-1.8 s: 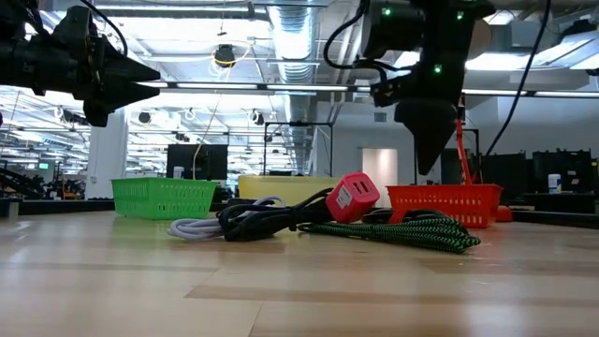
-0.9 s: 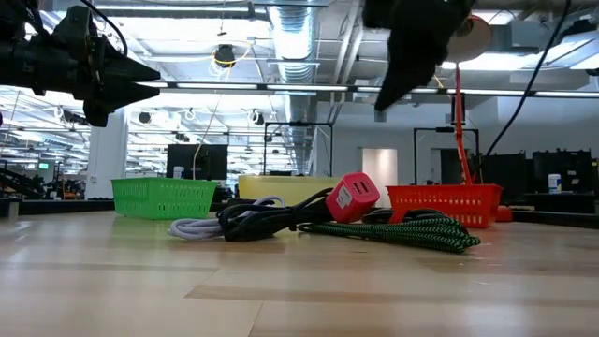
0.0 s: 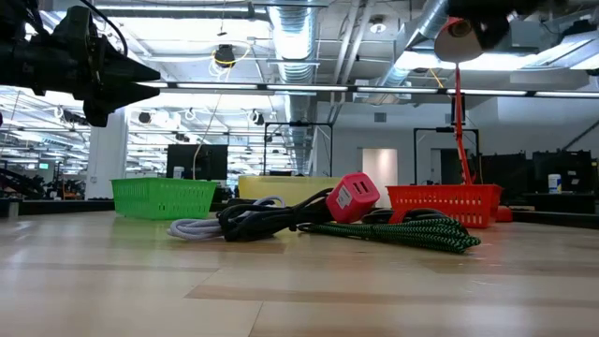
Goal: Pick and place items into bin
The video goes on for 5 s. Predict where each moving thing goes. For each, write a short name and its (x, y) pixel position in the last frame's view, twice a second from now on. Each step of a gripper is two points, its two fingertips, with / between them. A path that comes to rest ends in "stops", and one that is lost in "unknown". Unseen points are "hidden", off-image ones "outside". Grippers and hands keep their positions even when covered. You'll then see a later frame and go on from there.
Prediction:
robot's left gripper: (159, 92)/(160, 79) (159, 92)/(160, 79) (159, 92)/(160, 79) (159, 93)/(160, 79) (159, 93)/(160, 79) (156, 96)/(160, 84) (160, 50)/(157, 32) (193, 39)/(187, 17) (239, 62)/(238, 43) (266, 79)/(271, 57) (279, 95)/(284, 81)
robot's right gripper: (449, 3)/(446, 9) (484, 32)/(479, 38) (498, 52)/(492, 58) (497, 59)/(491, 65) stops

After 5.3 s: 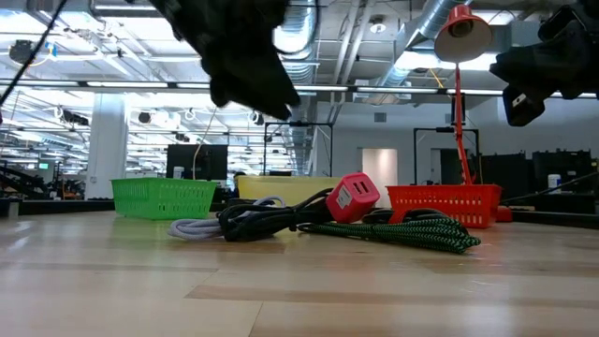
pink USB charger: (353, 198) (353, 198) (353, 198) (353, 198) (358, 198) (363, 202) (369, 205) stops
robot's left gripper: (292, 119)/(299, 108) (290, 143)/(298, 132) (292, 165)/(300, 155) (303, 175)/(311, 168) (319, 200)/(328, 197) (308, 203)/(318, 201) (305, 201)/(314, 202) (300, 204)/(309, 205) stops

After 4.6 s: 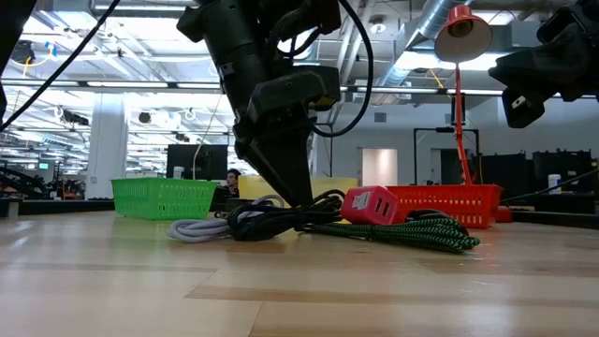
black bundled cable: (285, 217) (285, 217) (285, 217) (286, 217) (291, 217) (294, 213) (299, 184) (307, 177) (312, 171) (308, 215) (308, 215)
lavender bundled cable: (227, 223) (227, 223) (227, 223) (226, 223) (226, 223) (222, 215) (226, 200) (236, 197) (241, 194) (240, 219) (240, 219)
pink USB charger: (370, 206) (370, 206) (370, 206) (370, 206) (369, 207) (366, 207) (336, 221) stops
green braided cable: (397, 234) (397, 234) (397, 234) (400, 234) (413, 236) stops
robot's left gripper: (301, 206)/(310, 205) (302, 206)/(311, 205) (303, 212)/(312, 211) (301, 215)/(311, 214) (312, 238)/(322, 237) (314, 234)/(317, 234) (311, 202)/(314, 203) (324, 188)/(327, 189) stops

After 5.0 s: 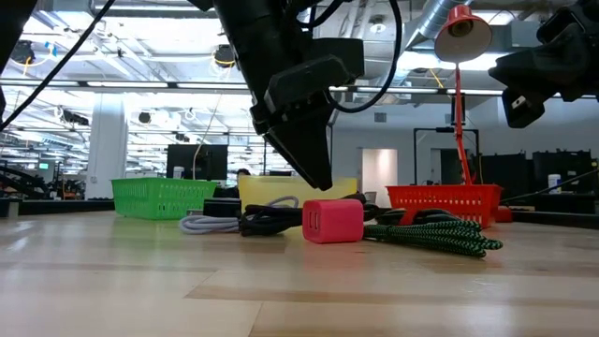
black bundled cable: (308, 215) (311, 216) (312, 216) (315, 209) (319, 186) (320, 147) (308, 123) (297, 118) (291, 119) (292, 127) (297, 168)
robot's left gripper: (322, 186)/(329, 188) (322, 211)/(328, 213) (321, 213)/(327, 215) (326, 209)/(326, 209) (330, 173)/(330, 173) (325, 139)/(325, 139) (315, 114)/(315, 114) (282, 106)/(282, 106) (281, 107)/(281, 107) (295, 117)/(295, 117) (307, 115)/(309, 118)

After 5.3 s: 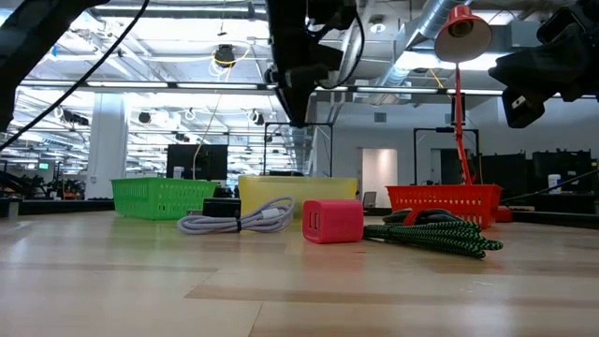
lavender bundled cable: (237, 219) (237, 219) (237, 219) (237, 219) (237, 219) (237, 219) (237, 219) (240, 215) (255, 198) (291, 100) (301, 110)
robot's left gripper: (297, 125)/(300, 127) (299, 120)/(300, 119) (262, 180)/(263, 182) (252, 196)/(253, 199) (250, 208)/(250, 210) (250, 206)/(251, 209) (249, 218)/(250, 221) (246, 238)/(246, 239) (266, 207)/(266, 208) (294, 106)/(294, 106) (303, 115)/(304, 116)

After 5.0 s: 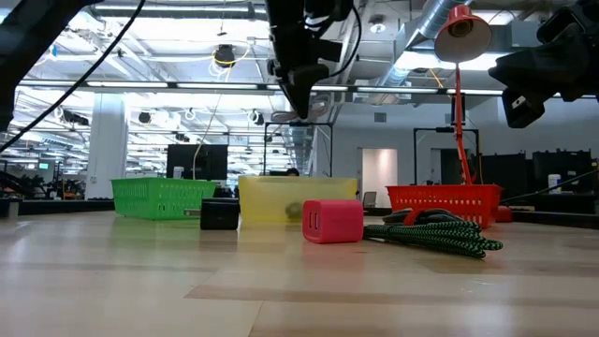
robot's left gripper: (303, 115)/(304, 116) (303, 112)/(308, 116) (310, 47)/(316, 46) (254, 35)/(259, 29) (203, 50)/(201, 36) (187, 83)/(184, 70) (171, 121)/(170, 110) (169, 126)/(167, 115) (169, 126)/(167, 116) (155, 148)/(153, 140) (142, 164)/(140, 158)
robot's right gripper: (496, 65)/(490, 71) (496, 65)/(490, 71) (496, 65)/(490, 71) (496, 65)/(490, 71) (496, 65)/(490, 71) (492, 62)/(487, 68) (483, 36)/(479, 45) (434, 59)/(435, 67) (424, 113)/(428, 118) (440, 166)/(448, 174) (417, 174)/(444, 196)

